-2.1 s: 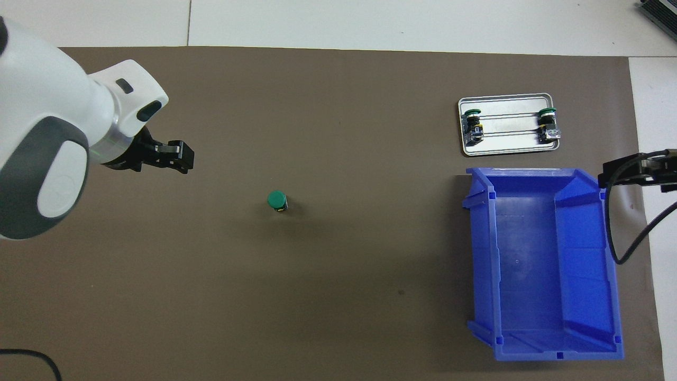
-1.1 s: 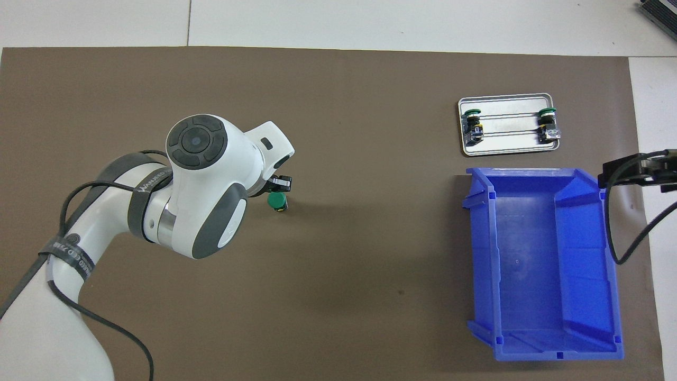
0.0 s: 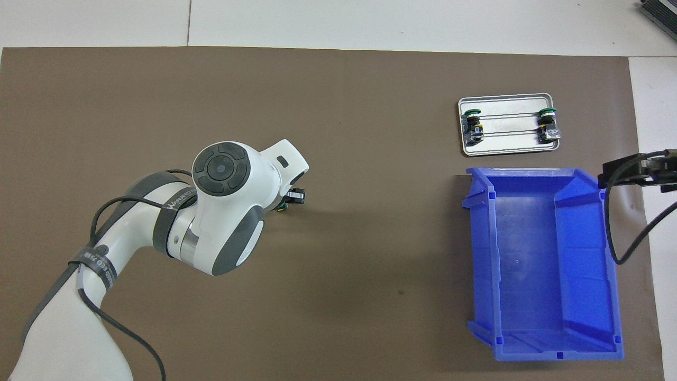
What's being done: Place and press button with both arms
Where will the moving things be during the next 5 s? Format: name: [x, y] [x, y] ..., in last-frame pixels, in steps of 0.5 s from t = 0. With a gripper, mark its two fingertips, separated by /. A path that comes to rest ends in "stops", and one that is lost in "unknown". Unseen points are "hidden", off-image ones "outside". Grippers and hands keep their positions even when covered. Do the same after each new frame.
robot's left gripper: [282, 196]/[281, 196] [279, 197]/[279, 197] [280, 198]/[279, 198] [280, 198]/[279, 198] [274, 193]/[274, 193] [201, 159]/[200, 159] [123, 154]/[122, 154] [98, 143]/[98, 143] [92, 137]/[59, 133] [93, 137]/[36, 130] [92, 141]/[33, 133]
robot's right gripper: [662, 185]/[603, 182] [662, 185]/[603, 182] [662, 185]/[603, 182] [662, 185]/[603, 182] [662, 185]/[603, 182] [663, 185]/[604, 182] [644, 165]/[586, 162] [471, 164]/[422, 154] [344, 178]/[302, 169] [294, 207]/[254, 205] [296, 208]/[257, 208]

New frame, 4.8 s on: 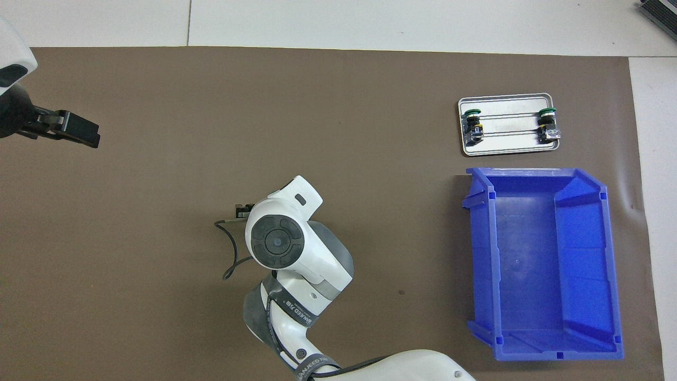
green push button: hidden hidden hidden hidden hidden [481, 153] [534, 197] [529, 224] [519, 232] stops
robot's left gripper: [92, 140]/[34, 132] [97, 153]/[41, 145] [110, 171]/[56, 164] [104, 177]/[50, 172] stops
robot's right gripper: [293, 210]/[254, 209] [296, 203]/[258, 204] [288, 202]/[267, 204] [295, 184]/[278, 184] [380, 145]/[361, 140] [510, 159]/[490, 158] [551, 209]/[533, 209] [533, 229]/[517, 229] [535, 235]/[512, 235] [551, 219]/[513, 216] [599, 194]/[552, 189]

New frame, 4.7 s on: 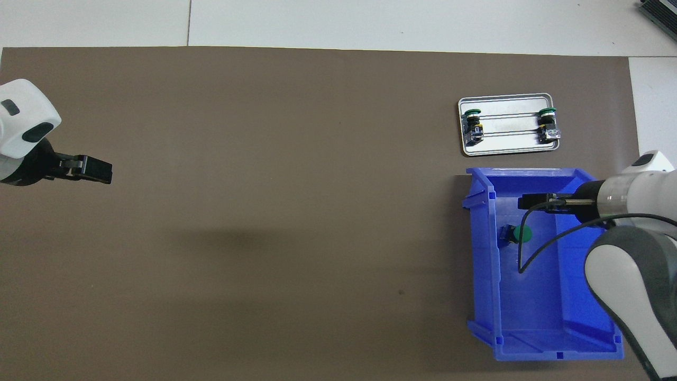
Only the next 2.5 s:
robot's right gripper: [560, 208]/[520, 205] [609, 187]/[558, 181] [665, 176]/[604, 169] [665, 174]/[605, 172] [668, 172]/[608, 175] [671, 171]/[611, 174]

